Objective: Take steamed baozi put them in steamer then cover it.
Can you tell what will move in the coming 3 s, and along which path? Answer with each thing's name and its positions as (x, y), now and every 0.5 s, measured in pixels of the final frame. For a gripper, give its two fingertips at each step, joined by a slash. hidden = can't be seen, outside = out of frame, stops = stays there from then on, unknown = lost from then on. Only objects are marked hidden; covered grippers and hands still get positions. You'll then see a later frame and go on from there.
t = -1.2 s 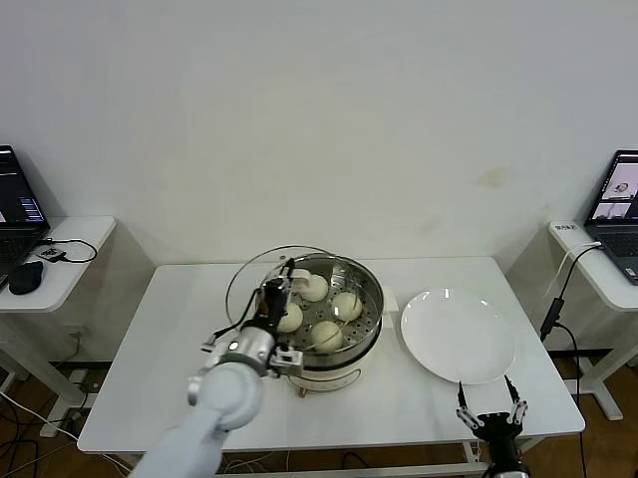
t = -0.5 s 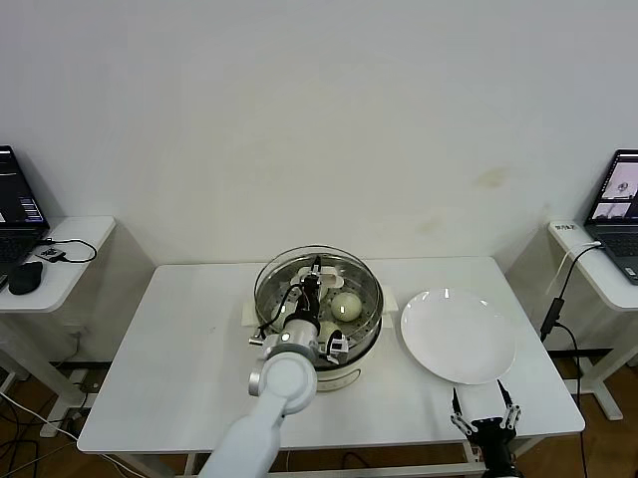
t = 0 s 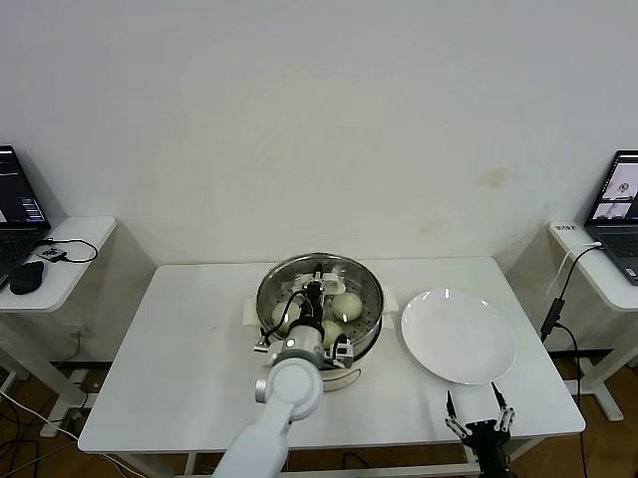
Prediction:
robot's left gripper: (320, 264)/(321, 266) (325, 267)/(325, 271) (321, 261)/(324, 283) (294, 285)/(316, 316) (197, 328)/(243, 340) (154, 368)/(200, 368) unknown
robot's right gripper: (492, 383)/(450, 391) (488, 385)/(447, 393) (486, 385)/(445, 393) (486, 388)/(444, 397) (473, 387)/(432, 397) (469, 390)/(428, 400) unknown

